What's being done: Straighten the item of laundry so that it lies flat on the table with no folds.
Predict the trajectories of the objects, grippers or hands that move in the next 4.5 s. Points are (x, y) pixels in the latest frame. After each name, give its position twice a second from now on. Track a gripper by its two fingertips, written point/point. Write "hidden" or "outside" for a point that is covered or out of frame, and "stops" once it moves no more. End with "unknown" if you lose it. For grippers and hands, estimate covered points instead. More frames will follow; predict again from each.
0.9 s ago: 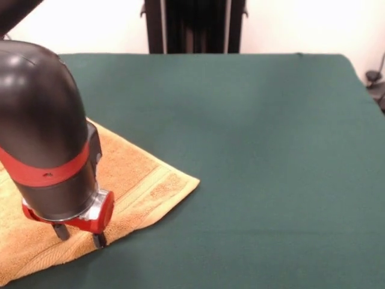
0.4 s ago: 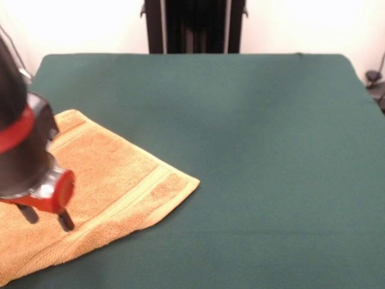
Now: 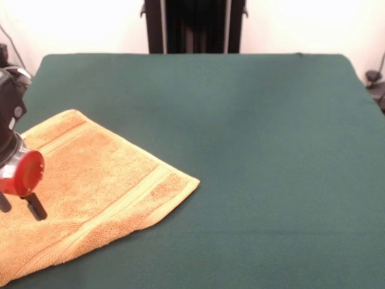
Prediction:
black and red robot gripper: (7, 211)/(42, 219) (8, 211)/(45, 219) (15, 210)/(52, 217) (25, 206)/(61, 212) (30, 203)/(66, 209) (33, 205)/(68, 211) (15, 235)/(52, 242) (16, 251)/(53, 259) (45, 250)/(81, 255) (47, 249)/(83, 253)

